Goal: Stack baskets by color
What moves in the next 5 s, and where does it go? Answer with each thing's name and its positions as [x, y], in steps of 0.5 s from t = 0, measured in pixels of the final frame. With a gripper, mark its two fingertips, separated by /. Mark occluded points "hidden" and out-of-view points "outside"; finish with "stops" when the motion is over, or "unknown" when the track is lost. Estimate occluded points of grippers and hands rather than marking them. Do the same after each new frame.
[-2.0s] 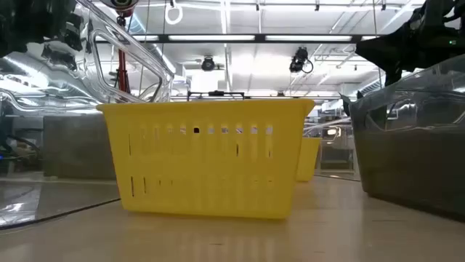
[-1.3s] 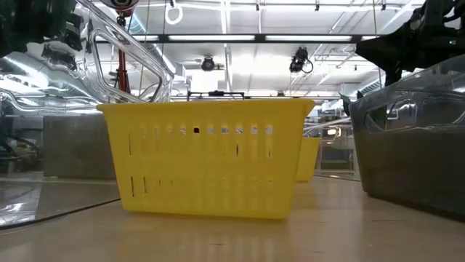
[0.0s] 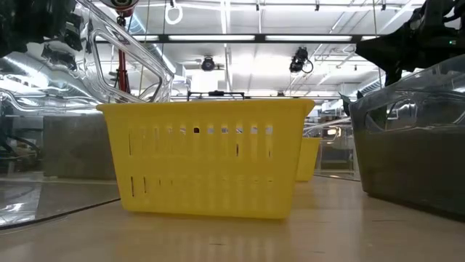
robot's left gripper: outside outside outside outside outside [105, 20]/[104, 20] [110, 30]/[109, 29] stops
robot's right gripper: [356, 46]/[355, 50] [358, 36]/[357, 41] [361, 29]/[359, 34] [361, 34]/[356, 40] [351, 36]/[348, 42] [350, 61]/[346, 66] [351, 66]/[347, 71] [363, 62]/[355, 70] [392, 77]/[382, 84] [426, 70]/[411, 78] [457, 102]/[437, 107]

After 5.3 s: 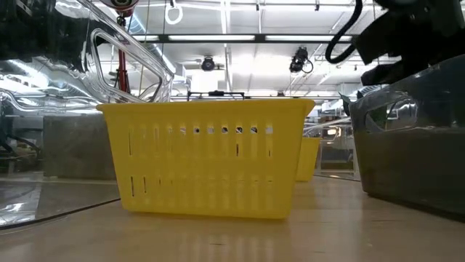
clear plastic basket: [367, 132] [369, 114] [372, 95] [374, 76] [332, 69] [289, 62] [260, 71] [254, 103] [265, 122] [272, 130] [275, 134]
robot's right gripper: [459, 124]/[439, 126] [452, 131]/[449, 132] [445, 99]/[444, 99] [423, 54]/[423, 55] [376, 30]/[375, 30] [326, 43]/[326, 43] [319, 62]/[319, 62] [303, 81]/[303, 81] [309, 95]/[309, 94] [315, 103]/[315, 102] [319, 109]/[319, 109]

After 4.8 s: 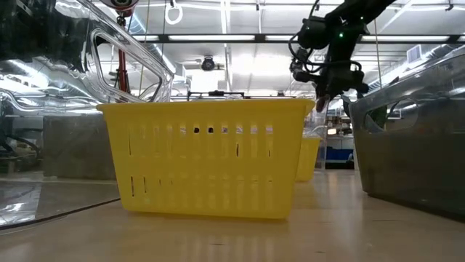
clear plastic basket: [275, 134] [276, 135] [277, 135] [276, 135] [278, 135] [281, 136] [282, 137] stops
robot's right gripper: [319, 108]/[318, 108] [322, 110]/[316, 108] [330, 112]/[321, 109] [326, 111]/[324, 111] [324, 111]/[324, 111] [331, 109]/[331, 109] [331, 109]/[329, 109] [336, 105]/[326, 103] [308, 60]/[305, 60] [301, 33]/[299, 37] [312, 39]/[310, 42]

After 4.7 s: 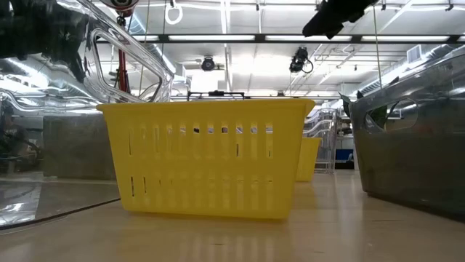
robot's left gripper: [110, 25]/[108, 22] [107, 37]/[106, 35] [99, 49]/[98, 46] [61, 3]/[60, 0] [45, 37]/[43, 29] [69, 8]/outside outside outside outside outside outside
robot's right gripper: [307, 31]/[305, 35] [312, 41]/[310, 44] [319, 45]/[317, 46] [323, 47]/[322, 49] [324, 49]/[323, 50] [323, 48]/[322, 49] [323, 53]/[322, 54] [318, 63]/[318, 63] stops

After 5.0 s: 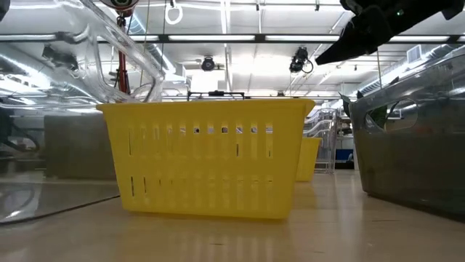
clear plastic basket: [283, 139] [283, 139] [283, 139] [283, 139] [283, 139] [283, 139] [283, 139] [277, 139] [273, 139] [272, 139] [268, 139]
clear plastic basket: [67, 111] [69, 76] [134, 63] [200, 50] [255, 40] [269, 45] [272, 69] [273, 90] [272, 101] [271, 99] [265, 98]
robot's left gripper: outside outside outside [187, 54]/[187, 54] [259, 60]/[259, 60] [280, 55]/[280, 55] [275, 93]/[275, 93] [269, 108]/[269, 108] [267, 112]/[266, 111] [270, 111]/[269, 111] [255, 93]/[255, 93]
robot's right gripper: [317, 61]/[317, 61] [318, 61]/[317, 62] [331, 51]/[331, 52] [346, 48]/[346, 49] [349, 46]/[349, 48] [351, 45]/[351, 46] [358, 38]/[358, 39] stops

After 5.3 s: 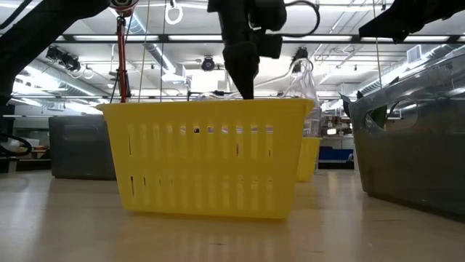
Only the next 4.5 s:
clear plastic basket: [263, 139] [256, 139] [252, 139] stops
clear plastic basket: [259, 104] [253, 104] [247, 103] [248, 116] [250, 129] stops
robot's left gripper: [253, 106]/[253, 106] [246, 110]/[246, 110] [237, 98]/[237, 98] [239, 106]/[239, 106] [244, 100]/[243, 100] [245, 68]/[244, 65] [197, 25]/[193, 15] [190, 5]/outside [175, 27]/[166, 26] [135, 57]/[127, 54]

